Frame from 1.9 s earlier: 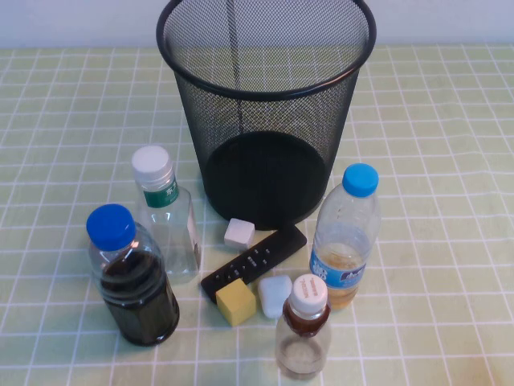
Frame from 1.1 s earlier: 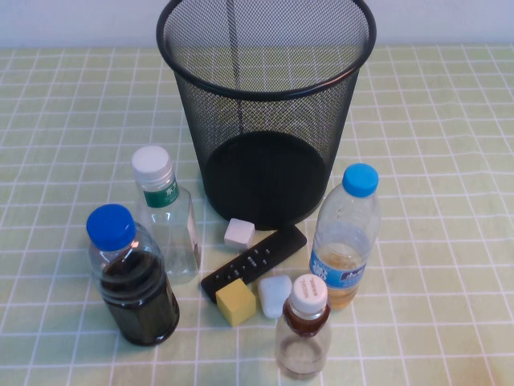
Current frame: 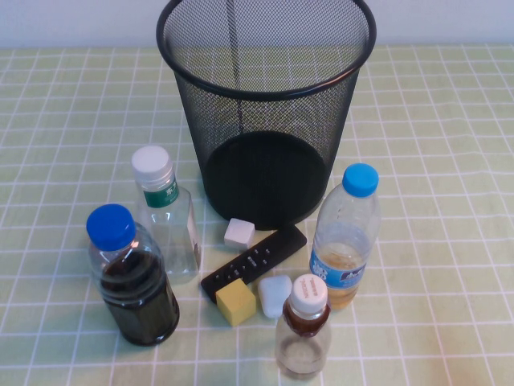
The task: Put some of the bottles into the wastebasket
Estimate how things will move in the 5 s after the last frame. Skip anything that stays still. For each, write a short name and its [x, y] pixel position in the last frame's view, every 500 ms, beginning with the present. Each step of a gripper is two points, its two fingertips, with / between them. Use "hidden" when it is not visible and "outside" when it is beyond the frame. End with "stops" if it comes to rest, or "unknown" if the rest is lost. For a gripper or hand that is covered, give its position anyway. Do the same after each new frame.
clear bottle with brown neck label and white cap: [304, 327] [304, 327] [304, 327] [304, 327] [304, 327] [304, 327] [304, 326] [304, 325] [304, 324] [302, 324] [274, 330]
robot's right gripper: outside outside outside [462, 285]/[462, 284] [397, 303]/[398, 303] [361, 367]/[394, 313] [287, 347]/[322, 293] [275, 324]/[314, 278] [283, 310]/[323, 267] [262, 307]/[298, 269] [260, 293]/[265, 287]

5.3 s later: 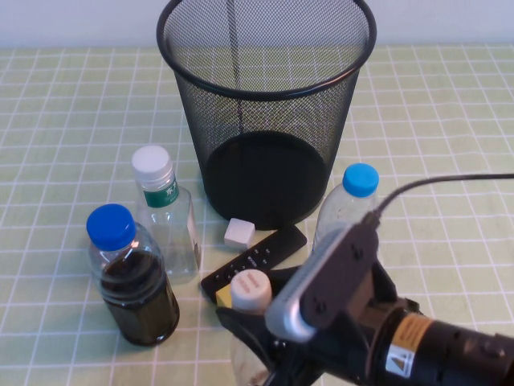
clear bottle with brown neck label and white cap: [256, 334] [285, 312] [301, 88] [303, 10] [297, 73] [283, 116] [263, 145] [277, 169] stops
robot's right gripper: [236, 284]/[237, 284] [265, 224]/[265, 224] outside outside [285, 0]/outside [283, 21]/[312, 16] outside outside outside outside outside

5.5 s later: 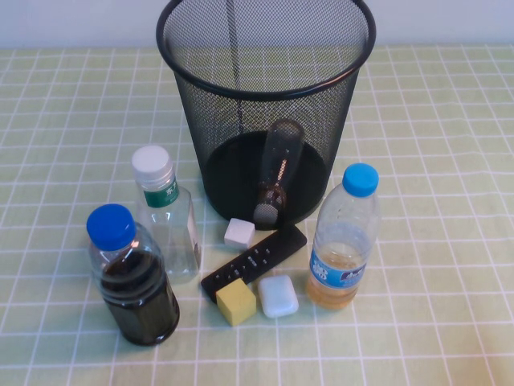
robot's left gripper: outside outside outside outside outside outside outside [93, 180]/[93, 180] [126, 167]/[126, 167] [120, 135]/[163, 163] [135, 143]/[177, 171]

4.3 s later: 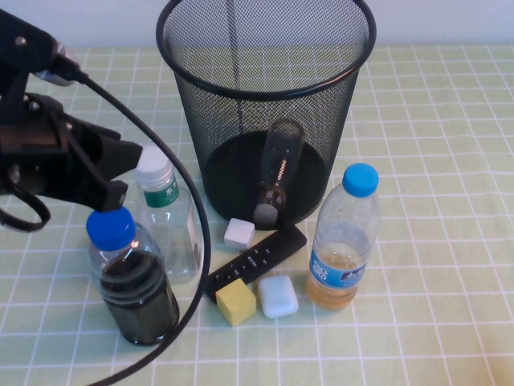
clear bottle with green neck label and white cap: [167, 219] [167, 219] [167, 219] [162, 208] [152, 153] [129, 32] [232, 11] [248, 63] [235, 110] [241, 136] [231, 137]
robot's left gripper: [116, 143]/[134, 155] [132, 141]/[175, 169] [139, 150]/[180, 175] [150, 154]/[173, 169] [120, 84]/[146, 102] outside outside [263, 12]/[282, 27] [253, 29]/[280, 46] outside outside

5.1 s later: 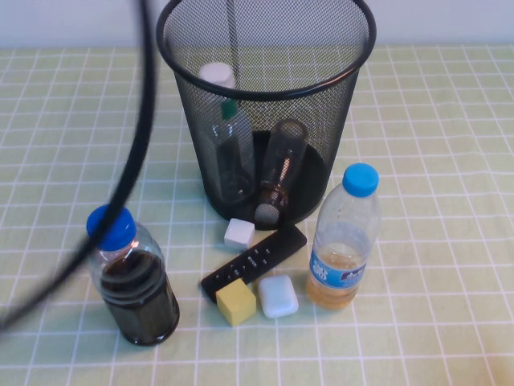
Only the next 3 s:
robot's left gripper: outside [39, 282]/[40, 282] [17, 272]/[17, 273] outside outside stops

